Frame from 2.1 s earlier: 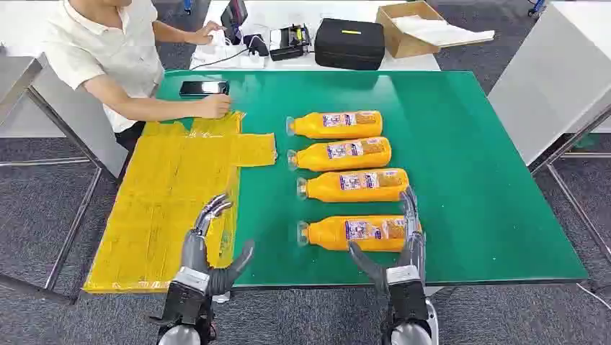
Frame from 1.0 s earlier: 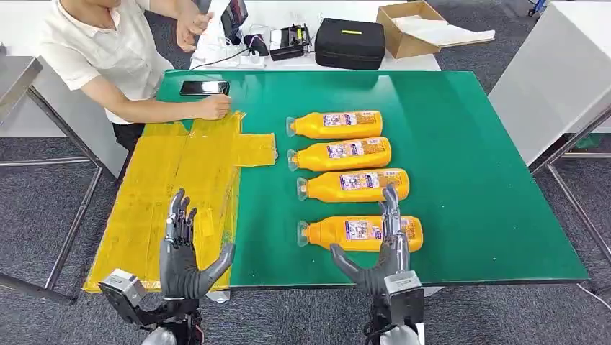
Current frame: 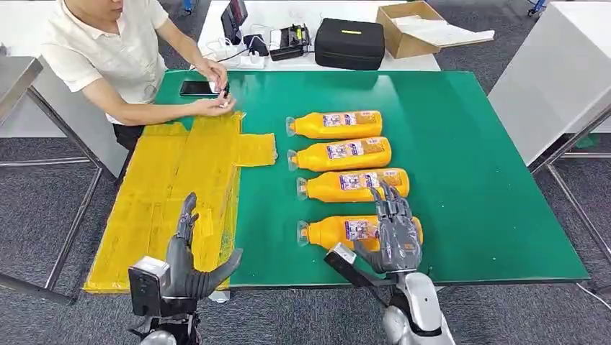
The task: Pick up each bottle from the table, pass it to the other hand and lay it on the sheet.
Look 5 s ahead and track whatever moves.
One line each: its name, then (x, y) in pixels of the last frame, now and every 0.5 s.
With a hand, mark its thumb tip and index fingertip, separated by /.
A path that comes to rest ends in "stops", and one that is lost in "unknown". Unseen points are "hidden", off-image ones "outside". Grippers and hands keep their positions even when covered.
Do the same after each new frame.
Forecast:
orange detergent bottle: (363, 233) (364, 222) (364, 219) (364, 220) (364, 220) (364, 219) (364, 211) (362, 207) (339, 208) (294, 207) (255, 227)
black smartphone: (204, 89) (205, 89) (205, 90) (207, 92) (214, 100) (215, 105) (218, 107) (217, 105) (217, 98) stops
white charging cable plug: (216, 86) (211, 77) (222, 75) (232, 61) (232, 66) (236, 78) stops
left robot hand: (240, 250)/(193, 193) (242, 251)/(199, 199) (244, 255)/(202, 205) (244, 255)/(202, 205) (244, 254)/(203, 203) (247, 254)/(207, 203) (251, 253)/(211, 201) (250, 248)/(211, 199) (257, 252)/(223, 207) (265, 249)/(233, 203) (267, 246)/(237, 194)
right robot hand: (355, 242)/(372, 187) (357, 247)/(373, 195) (365, 259)/(374, 207) (374, 258)/(378, 208) (381, 249)/(389, 201) (382, 244)/(396, 199) (385, 238)/(397, 202) (386, 240)/(394, 204) (361, 243)/(371, 202) (318, 245)/(328, 197) (285, 261)/(291, 212)
human hand on the left: (224, 95)/(234, 101) (224, 90)/(230, 94) (219, 80)/(227, 85) (214, 86)/(227, 92) (216, 96)/(231, 98) (216, 101)/(232, 104) (218, 103)/(234, 105) (217, 101)/(232, 104) (219, 99)/(234, 103) (217, 96)/(228, 103) (216, 94)/(227, 100)
human hand on the right: (214, 78)/(222, 89) (204, 67)/(212, 75) (219, 73)/(228, 79) (232, 56)/(240, 62) (232, 62)/(240, 67) (236, 74)/(244, 79) (236, 76)/(244, 81) (235, 76)/(243, 80) (235, 73)/(243, 78) stops

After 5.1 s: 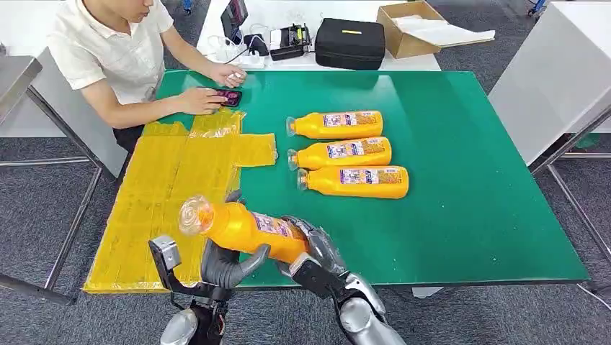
orange detergent bottle: (248, 232) (238, 229) (236, 228) (224, 223) (199, 212) (187, 224) (190, 225) (195, 220) stops
orange detergent bottle: (354, 182) (354, 182) (354, 182) (354, 182) (354, 182) (354, 182) (354, 182) (356, 183) (359, 188) (364, 194) (368, 201)
left robot hand: (267, 246)/(238, 192) (261, 238)/(236, 190) (258, 235)/(233, 196) (253, 236)/(227, 193) (220, 236)/(222, 186) (216, 239)/(210, 198) (219, 240)/(213, 200) (227, 231)/(219, 191) (236, 228)/(229, 184) (245, 228)/(241, 177) (253, 227)/(252, 171)
right robot hand: (280, 265)/(284, 216) (270, 268)/(276, 216) (272, 269)/(287, 207) (323, 228)/(375, 171) (357, 210)/(422, 159) (362, 207)/(426, 157) (361, 205)/(424, 156) (358, 201)/(419, 153) (355, 205)/(409, 156) (352, 211)/(399, 161) (349, 217)/(388, 165)
human hand on the left: (216, 93)/(227, 99) (208, 84)/(222, 90) (206, 87)/(219, 93) (206, 85)/(218, 90) (209, 92)/(214, 100) (211, 92)/(216, 99) (212, 93)/(217, 99) (217, 99)/(222, 105) (244, 124)/(248, 134) (277, 154)/(278, 168) (309, 183)/(309, 202)

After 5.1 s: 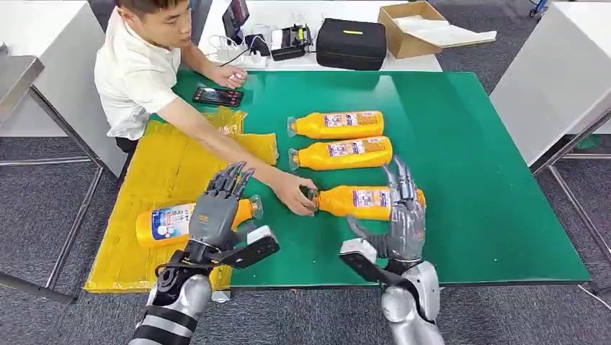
orange detergent bottle: (197, 219) (197, 219) (197, 219) (197, 219) (196, 205) (193, 154) (190, 132) (191, 129) (193, 128) stops
orange detergent bottle: (368, 202) (373, 212) (378, 222) (379, 224) (379, 222) (379, 222) (377, 218) (374, 214) (372, 213) (363, 216) (353, 216)
left robot hand: (255, 227)/(254, 170) (270, 241)/(265, 181) (285, 255)/(276, 192) (285, 258)/(273, 195) (280, 262)/(268, 198) (283, 265)/(272, 201) (290, 264)/(281, 199) (292, 265)/(284, 200) (294, 264)/(284, 199) (287, 257)/(266, 192) (274, 250)/(247, 189)
right robot hand: (348, 218)/(386, 166) (354, 234)/(377, 183) (359, 250)/(367, 200) (368, 252)/(373, 202) (381, 253)/(389, 203) (398, 249)/(414, 201) (401, 243)/(418, 195) (398, 239)/(411, 197) (397, 237)/(409, 198) (392, 244)/(402, 205) (389, 248)/(394, 209)
human hand on the left: (316, 189)/(315, 209) (296, 176)/(297, 197) (277, 164)/(279, 185) (225, 182)/(213, 213) (197, 189)/(195, 212) (191, 141)/(189, 159) (188, 119)/(186, 135) (188, 115)/(187, 132) (193, 114)/(190, 128) (212, 102)/(214, 112) (223, 91)/(236, 99)

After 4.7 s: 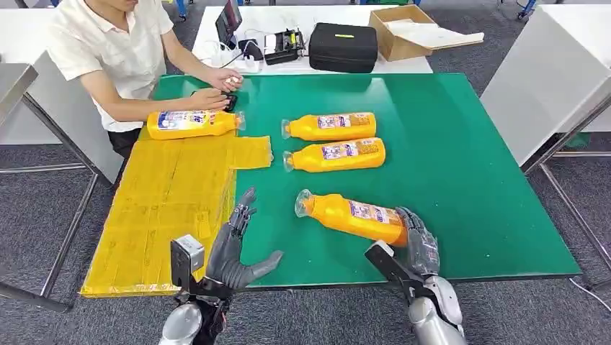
orange detergent bottle: (356, 218) (346, 211) (319, 202) (284, 204) (252, 213) (231, 212) (239, 212) (234, 205) (227, 208) (221, 211) (217, 215)
left robot hand: (282, 253)/(254, 189) (274, 250)/(247, 190) (273, 250)/(245, 193) (271, 244)/(241, 188) (263, 230)/(231, 171) (247, 213)/(221, 161) (257, 213)/(232, 175) (263, 210)/(227, 181) (252, 218)/(235, 184) (241, 227)/(244, 186) (241, 230)/(247, 189)
right robot hand: (389, 249)/(397, 209) (375, 245)/(386, 206) (342, 238)/(359, 198) (311, 238)/(325, 196) (282, 248)/(293, 204) (263, 255)/(272, 210) (260, 259)/(277, 206) (296, 229)/(330, 178) (320, 216)/(358, 167) (345, 203)/(386, 157) (345, 201)/(386, 154)
human hand on the left: (223, 94)/(229, 102) (220, 89)/(234, 98) (215, 85)/(230, 96) (215, 85)/(231, 96) (216, 86)/(232, 96) (216, 86)/(232, 96) (214, 84)/(230, 95) (215, 83)/(234, 94) (256, 110)/(264, 123) (297, 137)/(295, 151) (312, 152)/(305, 168)

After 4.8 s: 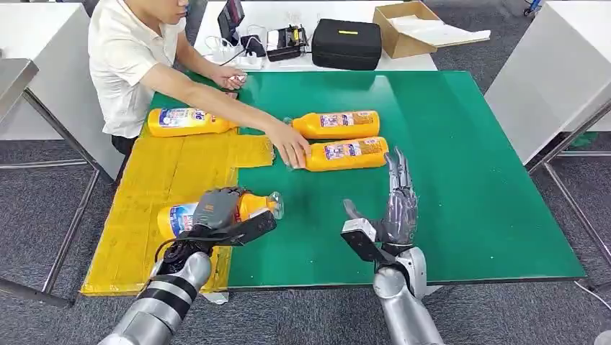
orange detergent bottle: (218, 214) (217, 216) (217, 216) (217, 216) (197, 179) (184, 146) (184, 141) stops
orange detergent bottle: (338, 154) (346, 160) (359, 198) (363, 214) (363, 215) (363, 215) (363, 213) (363, 210) (364, 207) (350, 199) (323, 193)
left robot hand: (239, 232)/(245, 190) (243, 229)/(249, 188) (255, 223)/(255, 176) (266, 221)/(256, 167) (283, 239)/(258, 174) (291, 250)/(260, 181) (291, 250)/(259, 181) (291, 251)/(259, 180) (291, 249)/(256, 177) (282, 240)/(246, 178) (273, 231)/(237, 182)
right robot hand: (347, 200)/(388, 154) (343, 201)/(383, 154) (345, 207)/(384, 160) (346, 220)/(377, 170) (356, 236)/(375, 185) (364, 240)/(376, 190) (366, 236)/(374, 187) (367, 231)/(374, 190) (369, 226)/(376, 191) (356, 221)/(363, 182) (331, 218)/(340, 174)
human hand on the left: (308, 149)/(304, 166) (318, 156)/(307, 172) (323, 186)/(315, 199) (300, 189)/(292, 208) (238, 159)/(234, 181) (202, 91)/(203, 103) (207, 73)/(218, 82) (212, 87)/(228, 98) (210, 89)/(226, 100) (206, 88)/(219, 99) (210, 90)/(218, 100)

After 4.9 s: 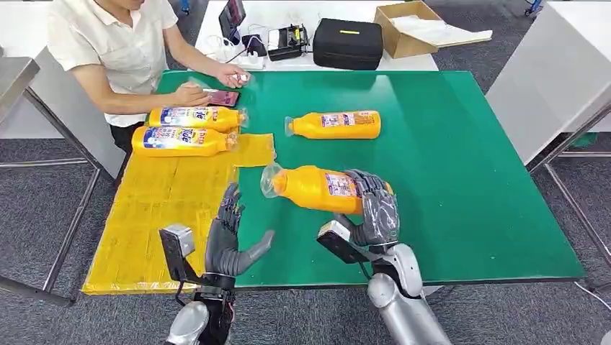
orange detergent bottle: (328, 191) (301, 204) (273, 217) (263, 215) (261, 213) (259, 212) (247, 205) (205, 197) (195, 202) stops
left robot hand: (272, 232)/(236, 183) (276, 228)/(240, 177) (280, 225)/(245, 171) (281, 222)/(249, 169) (279, 218)/(253, 176) (277, 214)/(256, 183) (271, 213)/(251, 178) (231, 222)/(233, 178) (227, 221)/(230, 181) (230, 217)/(231, 182) (241, 212)/(241, 179)
right robot hand: (336, 215)/(347, 172) (313, 229)/(315, 184) (289, 243)/(284, 197) (286, 242)/(278, 195) (283, 242)/(285, 187) (287, 237)/(301, 177) (319, 215)/(345, 162) (340, 208)/(368, 160) (343, 208)/(369, 162) (344, 209)/(369, 163) (339, 206)/(364, 159)
human hand on the left: (202, 88)/(211, 97) (243, 101)/(245, 112) (283, 115)/(279, 127) (297, 119)/(291, 130) stops

